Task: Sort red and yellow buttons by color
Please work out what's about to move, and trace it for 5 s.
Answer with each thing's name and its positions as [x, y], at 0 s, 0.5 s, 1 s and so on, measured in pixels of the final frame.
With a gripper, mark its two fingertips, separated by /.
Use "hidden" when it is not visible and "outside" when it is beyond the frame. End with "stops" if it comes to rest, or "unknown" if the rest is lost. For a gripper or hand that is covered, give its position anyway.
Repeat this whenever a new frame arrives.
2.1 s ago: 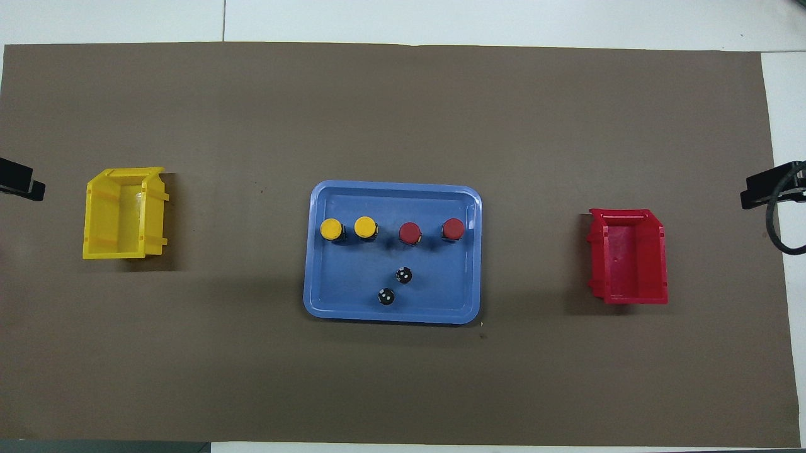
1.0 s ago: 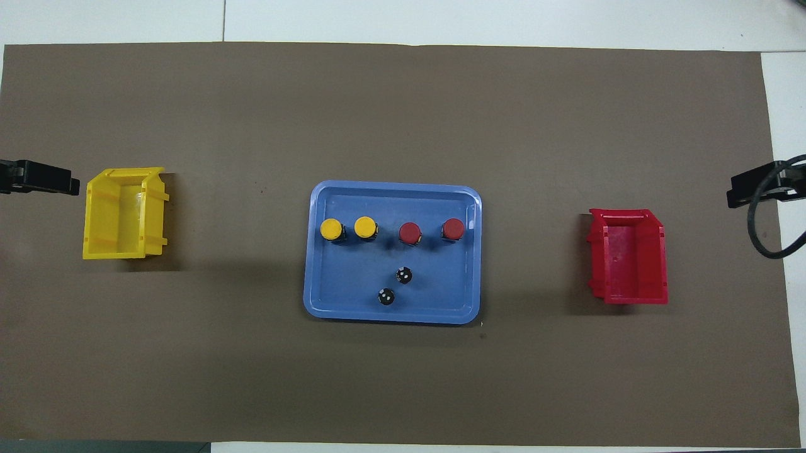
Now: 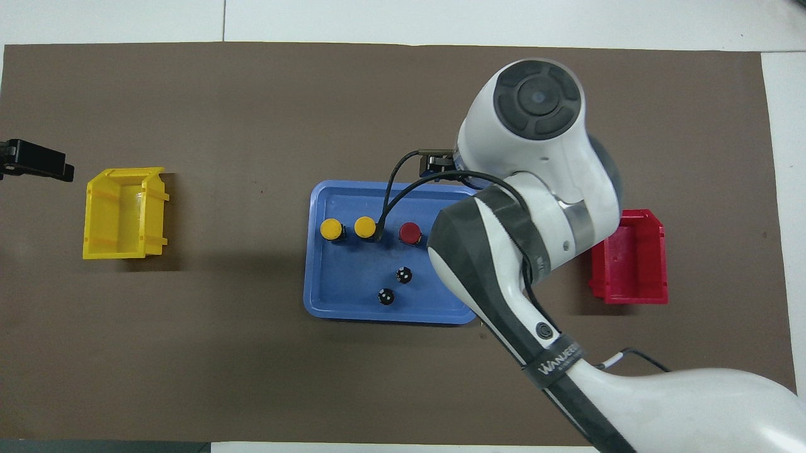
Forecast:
red button: hidden [452, 230] hidden hidden [576, 206] [650, 247] [636, 260] [627, 268] [626, 269] [626, 269] hidden
yellow button: [331, 230] [331, 230] [331, 230] [331, 230] [331, 230] [331, 230] [331, 230] [331, 230] [325, 228] [249, 210] [116, 202]
robot's left gripper: [64, 173]/outside [66, 174]/[1, 173] [69, 178]/[4, 177] [87, 161]/[33, 163] [292, 182]/[251, 187] [335, 218]/[298, 222] [338, 221]/[303, 225] [342, 224]/[308, 228] [337, 222]/[317, 226] [259, 195]/[236, 199] [86, 194]/[62, 194]
robot's right gripper: [494, 179]/[440, 176] [479, 217]/[434, 215] [477, 229]/[442, 228] [469, 225]/[448, 224] [605, 202]/[581, 202] [671, 242]/[649, 245] [654, 253]/[633, 256] [641, 264]/[620, 267] [650, 260]/[621, 264] [625, 218]/[588, 224] [443, 218]/[406, 217]

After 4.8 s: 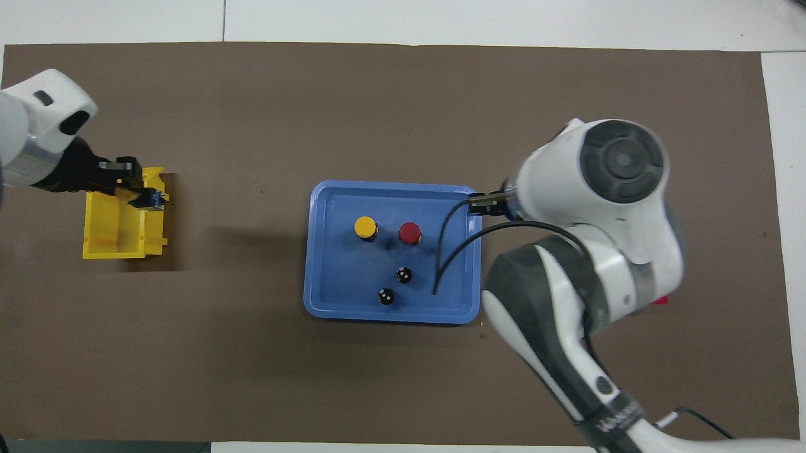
red button: [409, 234] hidden hidden hidden [557, 185] [641, 205] [636, 226] [631, 235] stops
yellow button: [137, 196] [95, 208] [117, 220] [119, 224] [120, 226] hidden [120, 226] stops
yellow button: [365, 228] [365, 228] [365, 228] [365, 228] [365, 228] [365, 228] [365, 228] [365, 228] [360, 222] [256, 195] [111, 175]
robot's left gripper: [136, 186]/[111, 188] [90, 201]/[67, 200] [117, 217]/[97, 216] [120, 223]/[100, 222] [124, 223]/[90, 222] [192, 183]/[139, 191] [359, 219]/[312, 229] [375, 223]/[333, 232] [368, 220]/[348, 225] [271, 187]/[247, 190] [104, 168]/[80, 170]
robot's right gripper: [520, 206]/[481, 208] [424, 224]/[389, 222] [429, 230]/[396, 228] [427, 224]/[407, 223] [606, 172]/[582, 174] [668, 192]/[646, 195] [650, 220]/[629, 224] [641, 227]/[621, 230] [636, 232]/[616, 235] [652, 227]/[622, 232] [691, 209]/[645, 216]

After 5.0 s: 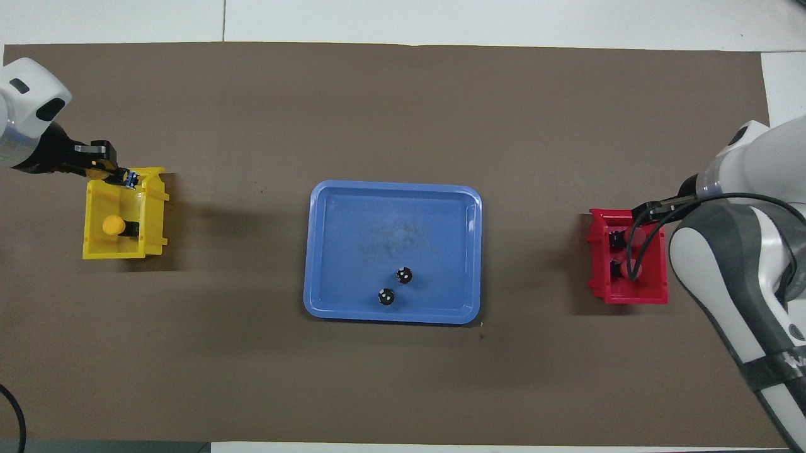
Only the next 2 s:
yellow button: [111, 175] [111, 182] [116, 189] stops
robot's left gripper: [107, 168]/[83, 169] [100, 175]/[78, 177] [117, 183]/[95, 185] [126, 188]/[104, 189] [122, 184]/[91, 185]
robot's right gripper: [686, 211]/[642, 218] [771, 198]/[704, 206] outside/[756, 210] outside/[767, 200] outside/[772, 199]

